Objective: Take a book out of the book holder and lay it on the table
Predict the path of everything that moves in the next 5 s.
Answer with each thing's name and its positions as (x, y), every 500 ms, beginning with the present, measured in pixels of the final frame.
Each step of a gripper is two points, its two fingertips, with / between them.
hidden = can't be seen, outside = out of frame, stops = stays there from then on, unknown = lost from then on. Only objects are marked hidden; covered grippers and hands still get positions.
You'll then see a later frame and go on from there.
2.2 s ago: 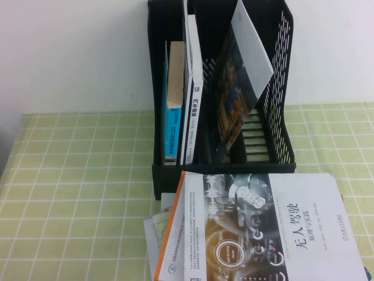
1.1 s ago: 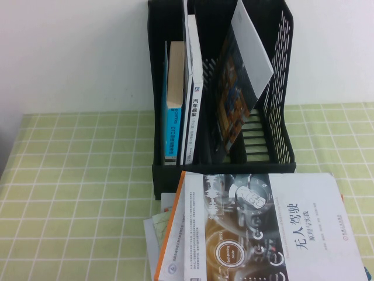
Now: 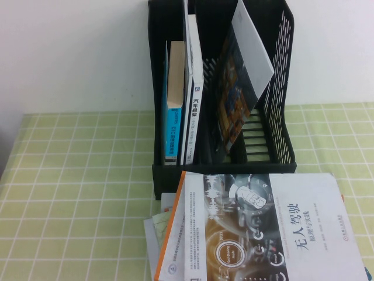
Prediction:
thin AgileX brochure: (238, 81) (238, 81) (238, 81) (238, 81) (238, 81) (234, 76) (223, 64) (249, 81) (268, 126) (273, 194) (275, 228)
robot's left gripper: outside outside outside (40, 51)/(40, 51) (152, 35)/(152, 35) (188, 43)/(188, 43) (180, 42)/(180, 42) outside (20, 48)/(20, 48) outside outside
robot's right gripper: outside outside outside outside (301, 111)/(320, 109) (230, 98)/(249, 96) (217, 42)/(218, 42) outside (238, 94)/(238, 92) (169, 188)/(170, 186) (200, 257)/(200, 246)

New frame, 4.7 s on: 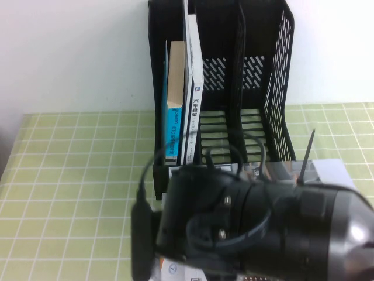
robot's left gripper: outside outside (32, 216)/(32, 216) (45, 257)/(45, 257) (45, 257)/(45, 257) (45, 257)/(45, 257) (45, 257)/(45, 257) (46, 258)/(46, 258) (46, 261)/(46, 261) (46, 261)/(46, 261) (39, 258)/(39, 258)
robot's right gripper: (188, 233)/(188, 232) outside/(200, 244) outside (320, 180)/(320, 180) (297, 194)/(297, 194) (308, 142)/(308, 142) outside outside outside stops

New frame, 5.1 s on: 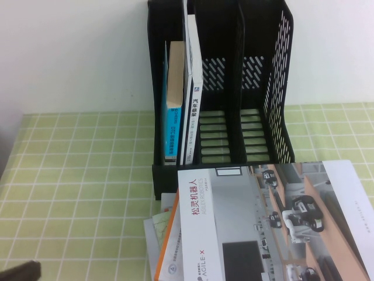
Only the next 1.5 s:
robot's left gripper: (28, 248)/(29, 248) outside outside outside

